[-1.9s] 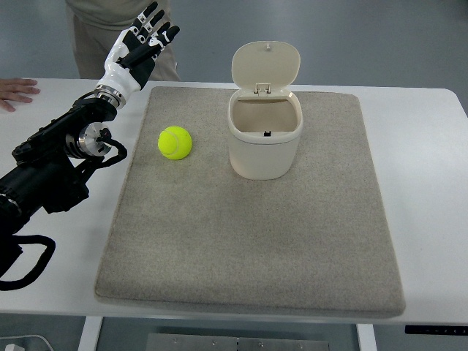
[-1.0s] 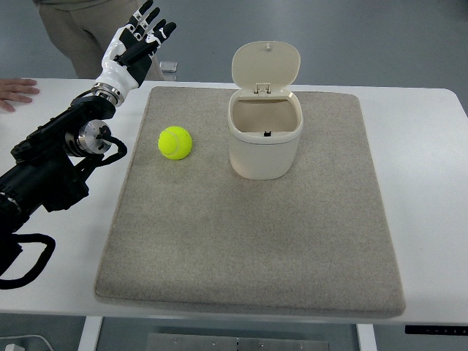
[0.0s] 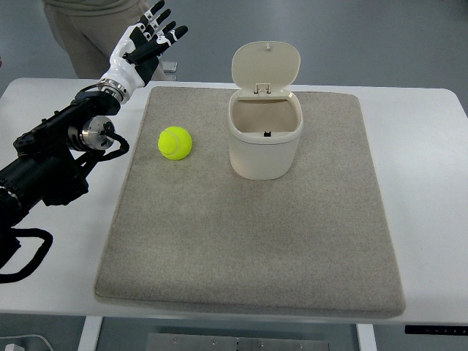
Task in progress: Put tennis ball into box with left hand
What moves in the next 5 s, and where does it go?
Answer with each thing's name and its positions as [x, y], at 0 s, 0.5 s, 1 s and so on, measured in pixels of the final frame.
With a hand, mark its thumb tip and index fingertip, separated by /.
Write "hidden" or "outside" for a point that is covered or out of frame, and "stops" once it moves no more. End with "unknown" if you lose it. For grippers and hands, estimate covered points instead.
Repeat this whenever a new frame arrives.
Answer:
black and white robot hand: [185, 29]/[162, 3] [173, 52]/[166, 11] [173, 90]/[178, 42] [182, 131]/[197, 86] [181, 139]/[203, 95] [181, 145]/[207, 102] [179, 153]/[206, 112] [178, 158]/[204, 117] [175, 159]/[203, 120] [172, 161]/[200, 122] [172, 162]/[199, 124]

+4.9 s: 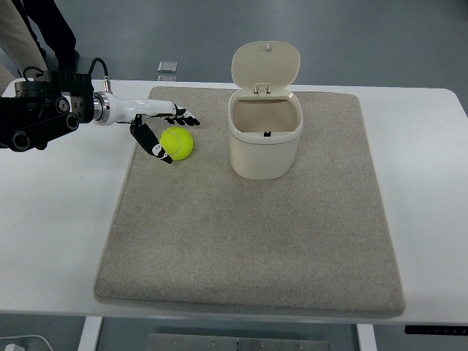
yellow tennis ball: [176, 143] [176, 143] [176, 143] [174, 145] [171, 117] hidden [278, 118] hidden hidden [277, 145] [276, 143]
black and white robot hand: [171, 162]/[199, 124] [174, 164]/[201, 127] [176, 166]/[202, 131] [177, 165]/[197, 139] [182, 131]/[191, 115] outside outside outside outside [308, 67]/[330, 62] outside

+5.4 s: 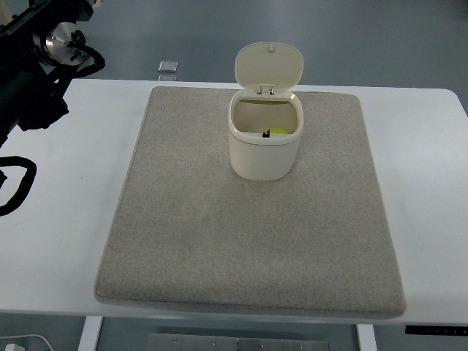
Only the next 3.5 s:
black and white robot hand: outside outside [124, 4]/[108, 0] [124, 26]/[112, 1] [125, 47]/[117, 21] [116, 43]/[107, 18] [105, 27]/[94, 1] [113, 14]/[89, 0]

